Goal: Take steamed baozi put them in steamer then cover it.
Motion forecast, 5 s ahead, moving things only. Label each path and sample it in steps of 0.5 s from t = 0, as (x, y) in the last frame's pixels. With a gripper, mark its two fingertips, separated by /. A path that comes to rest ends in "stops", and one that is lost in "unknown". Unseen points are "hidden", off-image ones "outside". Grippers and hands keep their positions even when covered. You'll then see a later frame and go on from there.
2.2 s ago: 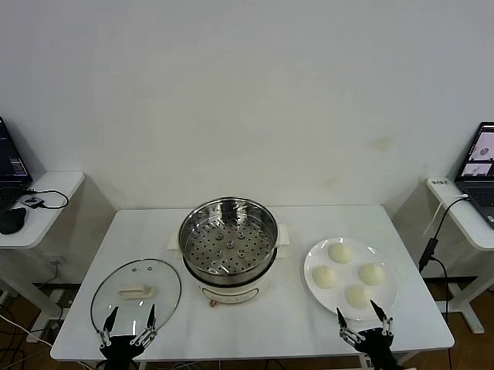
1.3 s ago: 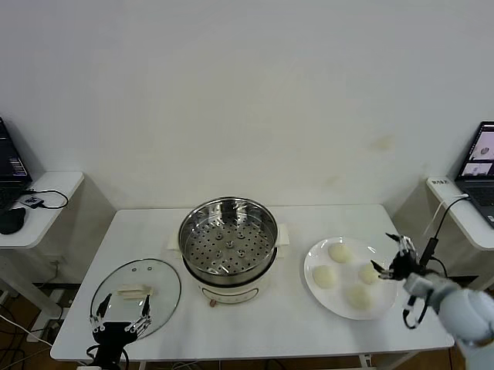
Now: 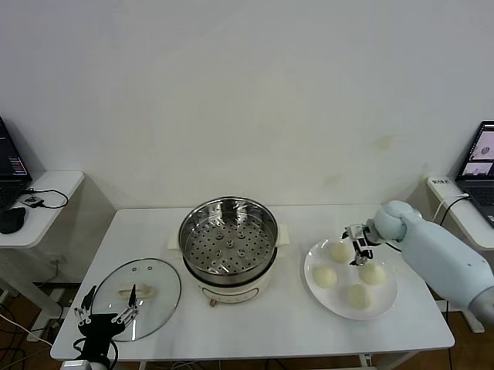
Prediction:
white baozi: (340, 252) (340, 252) (342, 246) (331, 222) (300, 193) (269, 203) (239, 214) (226, 219) stops
robot's left gripper: (95, 287)/(134, 286) (94, 288)/(133, 286) (96, 286)/(134, 285) (99, 284)/(137, 283) (99, 285)/(136, 283) (99, 289)/(137, 286) (99, 287)/(136, 284) (99, 285)/(136, 282) (95, 281)/(133, 278) (93, 274)/(132, 272) (89, 273)/(128, 272)
robot's right gripper: (342, 240)/(349, 264) (341, 245)/(346, 262) (342, 238)/(347, 255) (330, 200)/(335, 219) (267, 180)/(275, 199) (227, 202)/(241, 217) (220, 211)/(236, 222) (219, 208)/(242, 221) (237, 188)/(257, 210) (308, 209)/(321, 237) (331, 244)/(341, 272)

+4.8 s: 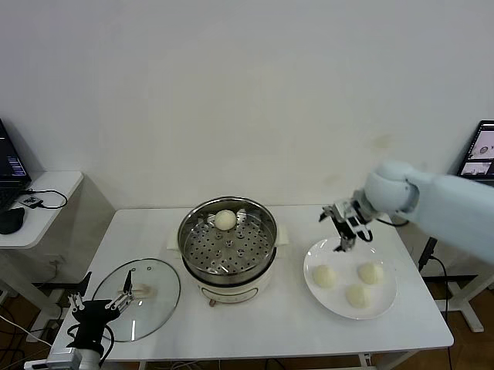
white baozi: (325, 277) (325, 277) (325, 277) (324, 276) (323, 263) (318, 223) (260, 204) (217, 224) (201, 237) stops
robot's left gripper: (91, 273)/(129, 271) (88, 275)/(126, 273) (88, 275)/(126, 273) (87, 276)/(126, 273) (89, 273)/(128, 271) (94, 268)/(133, 267) (87, 267)/(127, 266) stops
robot's right gripper: (328, 233)/(339, 262) (330, 253)/(339, 280) (325, 262)/(333, 288) (323, 267)/(329, 287) (328, 254)/(332, 270) (308, 203)/(311, 221) (248, 200)/(250, 218) (214, 220)/(215, 238) (202, 228)/(203, 246) (214, 214)/(217, 242) (269, 207)/(279, 235)

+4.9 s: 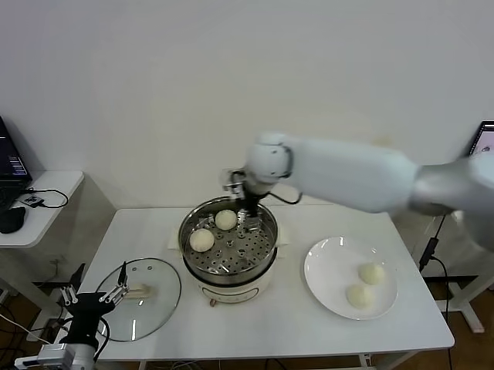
white baozi: (358, 296) (358, 296) (358, 296) (358, 296) (359, 296) (360, 293) (353, 267) (321, 215) (264, 207) (232, 233) (227, 252)
robot's left gripper: (85, 265)/(124, 263) (92, 267)/(131, 266) (93, 271)/(132, 270) (90, 272)/(129, 270) (89, 271)/(128, 270) (90, 271)/(128, 269) (92, 267)/(131, 266) (90, 266)/(129, 265) (84, 267)/(124, 265) (80, 267)/(120, 264) (81, 268)/(120, 265)
robot's right gripper: (254, 205)/(263, 233) (323, 232)/(335, 261) (354, 268)/(366, 297) (362, 281)/(374, 310) (360, 287)/(369, 311) (359, 287)/(366, 305) (353, 253)/(359, 271) (314, 192)/(320, 211) (247, 197)/(258, 216) (222, 231)/(239, 246) (220, 247)/(239, 259)

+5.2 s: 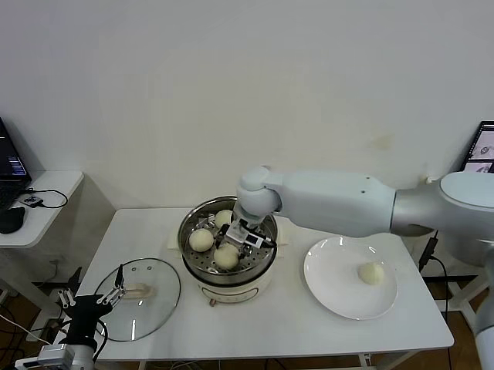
white baozi: (371, 273) (371, 273) (371, 273) (371, 273) (371, 273) (371, 273) (371, 273) (355, 259) (327, 235) (300, 211) (269, 212)
robot's left gripper: (81, 269)/(120, 265) (81, 267)/(120, 264) (82, 264)/(122, 262) (89, 264)/(128, 263) (90, 267)/(129, 266) (89, 268)/(128, 267) (86, 267)/(126, 266) (85, 267)/(125, 265) (87, 263)/(127, 262) (89, 260)/(128, 260) (85, 261)/(125, 260)
robot's right gripper: (219, 250)/(239, 262) (217, 238)/(243, 254) (253, 214)/(274, 237) (326, 223)/(340, 251) (365, 247)/(375, 274) (377, 260)/(386, 287) (374, 264)/(380, 287) (372, 266)/(376, 282) (366, 240)/(369, 255) (313, 193)/(316, 210) (263, 205)/(265, 222)

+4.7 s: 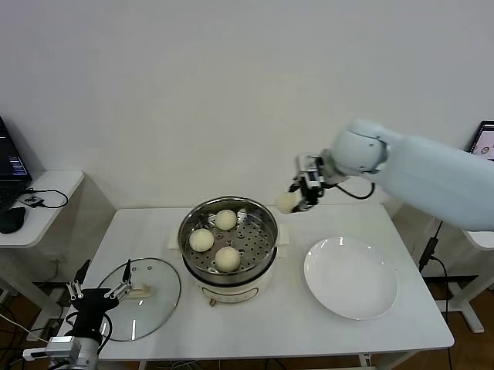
white baozi: (289, 202) (256, 219) (249, 228) (249, 232) stops
robot's left gripper: (89, 261)/(128, 260) (82, 261)/(122, 260) (80, 260)/(120, 259) (79, 259)/(119, 258) (79, 258)/(119, 257) (85, 260)/(124, 259) (88, 258)/(126, 264) (106, 262)/(126, 281) (116, 277)/(126, 298) (122, 277)/(130, 298) (126, 268)/(133, 288)
robot's right gripper: (289, 196)/(291, 213) (256, 212)/(257, 230) (252, 222)/(253, 239) (253, 217)/(255, 243) (255, 191)/(251, 221) (280, 167)/(260, 192) (346, 193)/(316, 204) (415, 246)/(380, 246) (426, 264)/(390, 263) (426, 275)/(390, 273) (423, 281)/(387, 279)

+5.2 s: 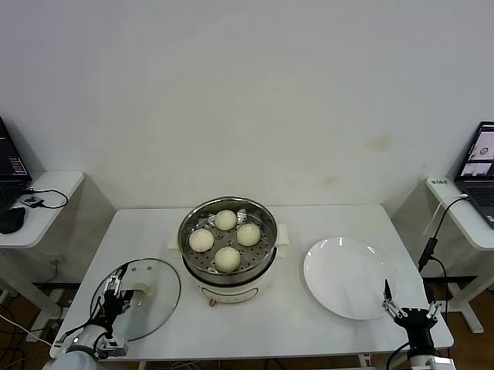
glass lid with cream handle: (136, 300) (133, 295) (128, 290) (111, 279) (103, 251) (149, 236) (186, 231) (207, 231) (219, 232) (226, 233) (228, 235)
robot's left gripper: (126, 264)/(134, 284) (128, 264)/(133, 276) (128, 267)/(129, 269) (104, 257)/(105, 258) (91, 223)/(92, 224) (138, 201)/(139, 203) (183, 203)/(184, 205) (206, 203)/(207, 205) (216, 203)/(217, 205) (225, 205)/(225, 207) (227, 209)/(227, 210)
robot's right gripper: (423, 282)/(387, 280) (420, 283)/(384, 281) (416, 283)/(381, 281) (411, 281)/(377, 280) (407, 279)/(372, 280) (403, 277)/(368, 279) (400, 275)/(365, 277) (400, 280)/(366, 283) (398, 283)/(364, 287) stops

